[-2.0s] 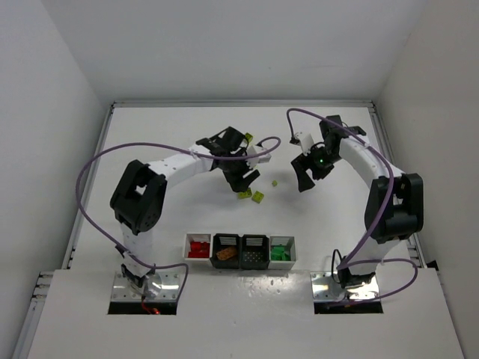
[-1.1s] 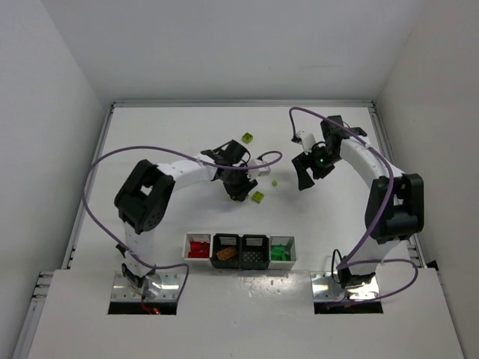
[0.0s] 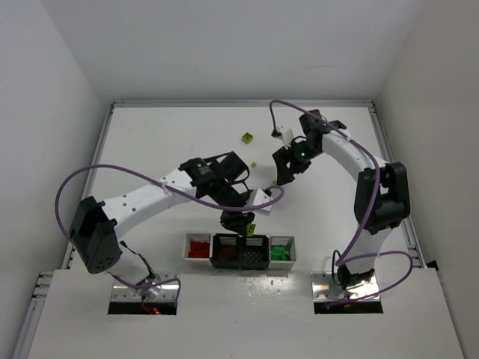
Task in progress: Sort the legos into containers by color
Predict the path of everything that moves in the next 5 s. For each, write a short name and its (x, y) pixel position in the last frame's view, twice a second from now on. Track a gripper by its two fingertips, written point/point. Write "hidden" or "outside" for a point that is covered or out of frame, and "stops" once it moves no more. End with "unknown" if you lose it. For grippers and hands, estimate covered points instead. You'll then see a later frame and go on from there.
lime green lego brick: (249, 230) (249, 242) (250, 248) (251, 253) stops
lime green lego brick: hidden (257, 197) (257, 197) (257, 197) (257, 197) (257, 197) (254, 190) (253, 240) (256, 254) (257, 258) (257, 258)
robot's left gripper: (250, 225)/(247, 235) (249, 238)/(245, 247) (258, 230)/(248, 250) (221, 147)/(231, 167) (188, 137)/(205, 144) (182, 141)/(200, 145) (180, 148)/(199, 151) (180, 152)/(199, 152) (185, 153)/(203, 153) (224, 126)/(241, 131) (237, 124)/(256, 133)
robot's right gripper: (278, 185)/(289, 175) (271, 189)/(281, 178) (271, 191)/(281, 180) (266, 203)/(274, 189) (260, 205)/(268, 190) (260, 202)/(263, 196) (257, 195)/(259, 189) (256, 243)/(253, 235) (263, 255)/(255, 240) (251, 155)/(259, 142) (296, 158)/(315, 150)

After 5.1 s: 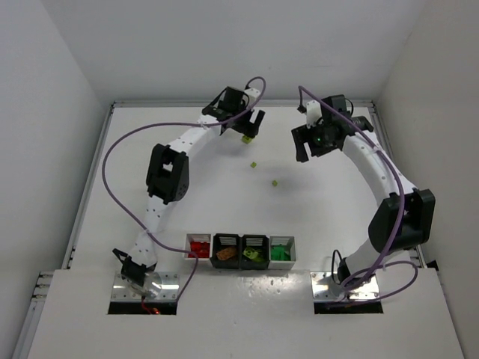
lime green lego brick: (247, 138) (247, 138) hidden hidden (254, 207) (255, 233) hidden (249, 251) stops
robot's left gripper: (239, 123)/(258, 133) (241, 136)/(257, 147) (245, 138)/(253, 142) (242, 145)/(248, 149) (255, 200)/(255, 209) (258, 239)/(255, 248) (256, 226)/(251, 246) (210, 139)/(225, 149) (192, 137)/(208, 142) (190, 139)/(205, 143) (190, 141)/(205, 145)
robot's right gripper: (298, 158)/(317, 151) (303, 157)/(322, 151) (300, 160)/(319, 154) (295, 166)/(310, 161) (289, 174)/(303, 169) (282, 178)/(294, 171) (283, 183)/(293, 177) (275, 187)/(283, 180) (273, 182)/(281, 176) (273, 184)/(278, 180) (275, 186)/(277, 185)

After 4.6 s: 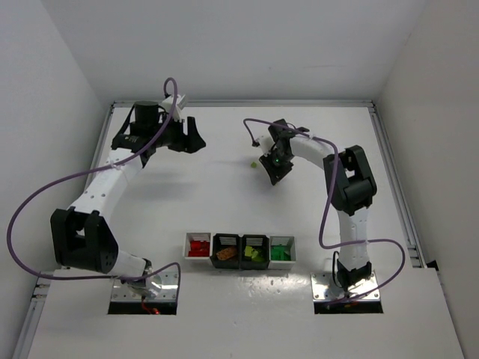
robot's left gripper: (190, 139)/(205, 143) (191, 144)/(206, 148) (200, 153)/(214, 153) (215, 156)/(228, 158) (236, 157)/(247, 161) (249, 158)/(260, 163) (249, 161)/(254, 164) (253, 172)/(255, 173) (256, 197)/(256, 200) (252, 244)/(251, 247) (254, 243)/(248, 255)
robot's right gripper: (274, 184)/(277, 180) (272, 184)/(274, 182) (253, 225)/(253, 222) (258, 253)/(254, 245) (250, 206)/(252, 198) (285, 157)/(301, 152) (296, 155)/(311, 153) (296, 161)/(310, 160) (293, 174)/(306, 172) stops

